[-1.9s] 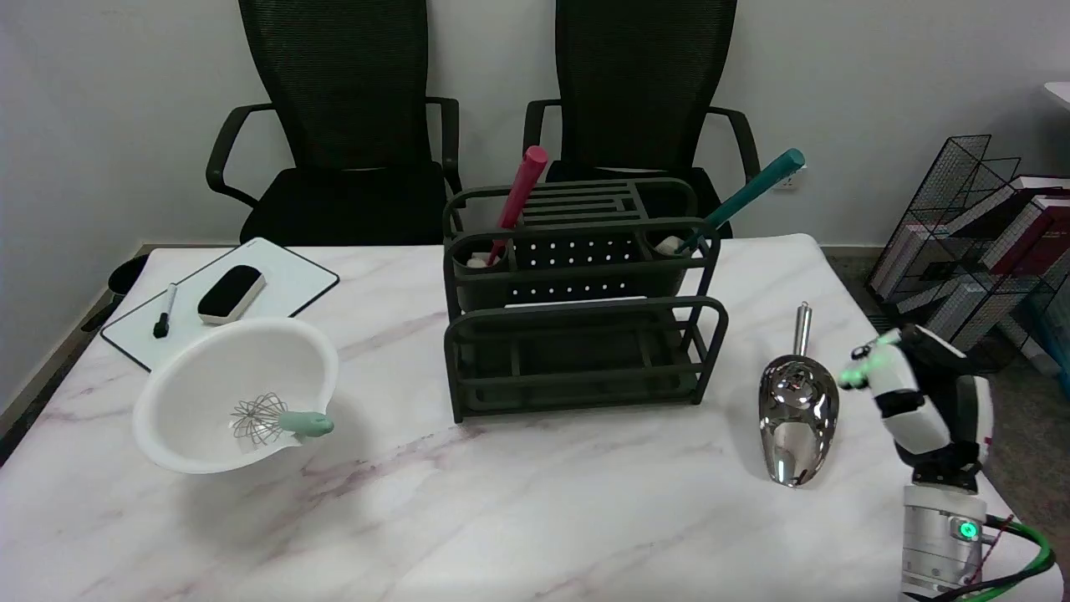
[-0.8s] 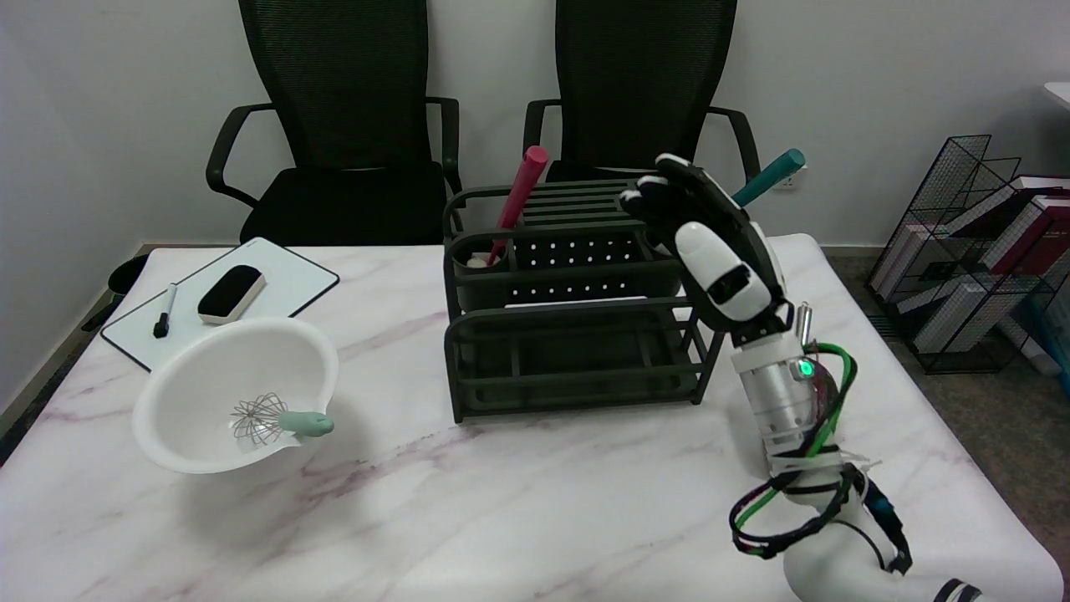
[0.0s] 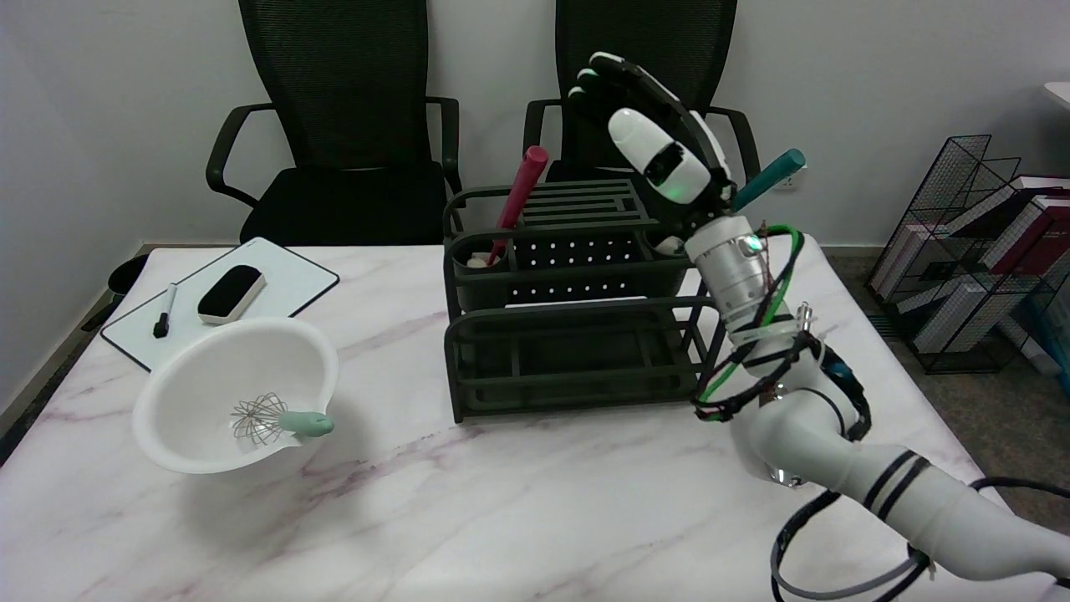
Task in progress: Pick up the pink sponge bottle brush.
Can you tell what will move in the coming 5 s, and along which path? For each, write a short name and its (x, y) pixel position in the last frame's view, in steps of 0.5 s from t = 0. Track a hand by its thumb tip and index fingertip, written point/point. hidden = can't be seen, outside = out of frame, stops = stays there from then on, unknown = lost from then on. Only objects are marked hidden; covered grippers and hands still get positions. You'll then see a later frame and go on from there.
five-fingered robot hand: (614, 115)/(590, 57) (558, 105)/(542, 45) (517, 107)/(503, 47) (503, 122)/(489, 64) (490, 138)/(475, 82) (481, 144)/(466, 90) (476, 147)/(468, 74) (461, 181)/(461, 85) (455, 187)/(441, 127) (450, 186)/(448, 162) (447, 178)/(453, 165)

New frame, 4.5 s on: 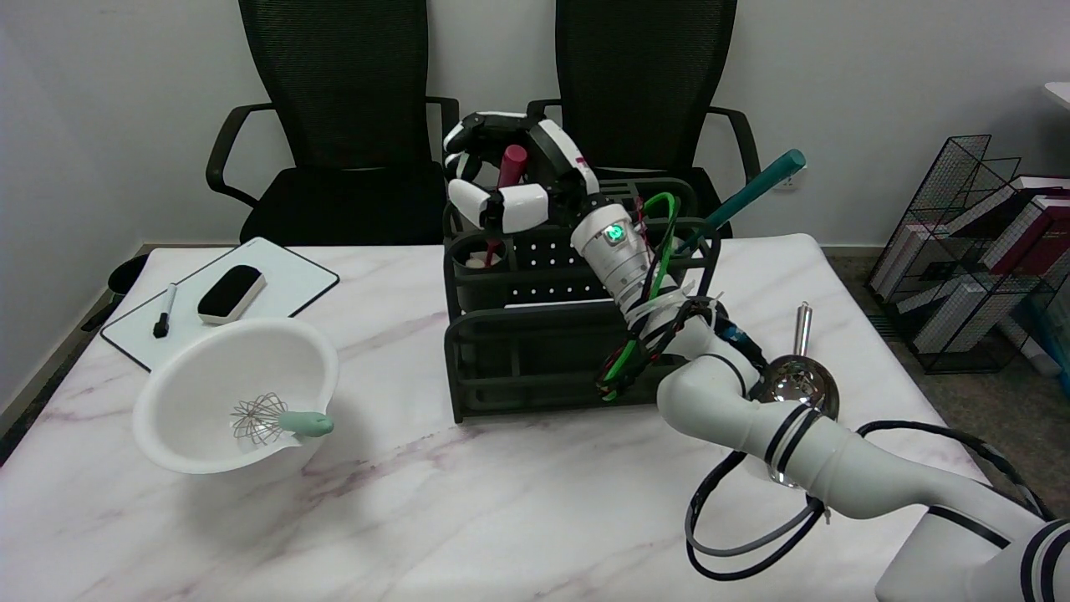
pink sponge bottle brush: (498, 214) (498, 215) (498, 217) (498, 217) (500, 213) (495, 208) (486, 205) (477, 202) (470, 199) stops
five-fingered robot hand: (450, 186)/(448, 162) (447, 178)/(453, 165) (443, 170)/(458, 169) (445, 156)/(465, 173) (441, 137)/(465, 169) (425, 130)/(457, 165) (407, 122)/(444, 157) (390, 112)/(431, 149) (378, 103)/(422, 141) (375, 91)/(420, 134) (378, 79)/(425, 124)

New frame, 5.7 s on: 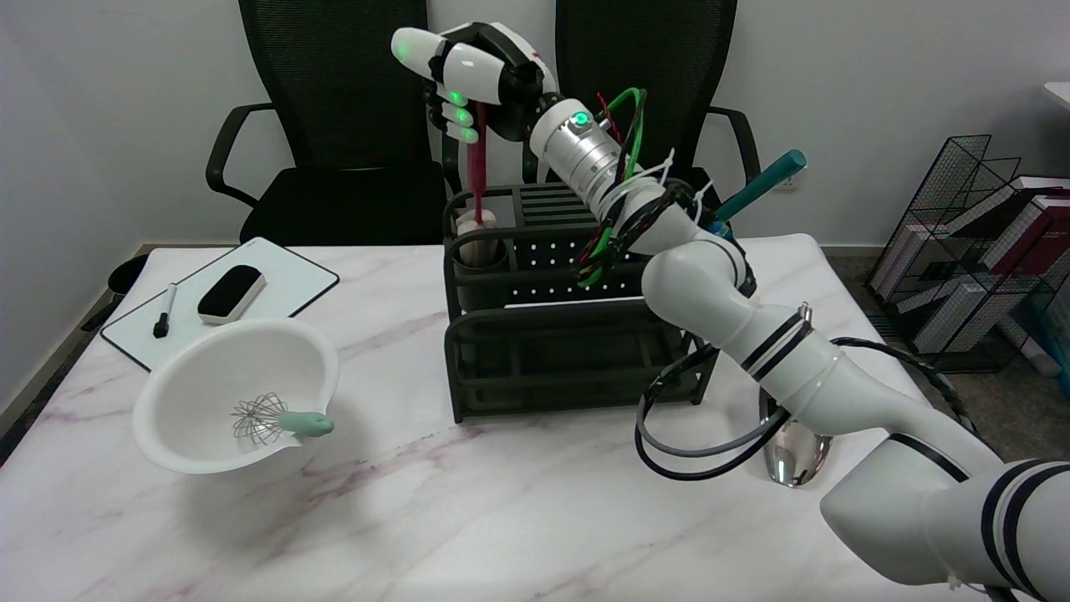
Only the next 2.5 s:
pink sponge bottle brush: (476, 166) (465, 154) (454, 143) (456, 177) (462, 223) (468, 269)
five-fingered robot hand: (395, 37)/(438, 90) (387, 20)/(430, 58) (379, 3)/(423, 25) (397, 31)/(437, 63) (422, 70)/(457, 119) (446, 109)/(476, 176)

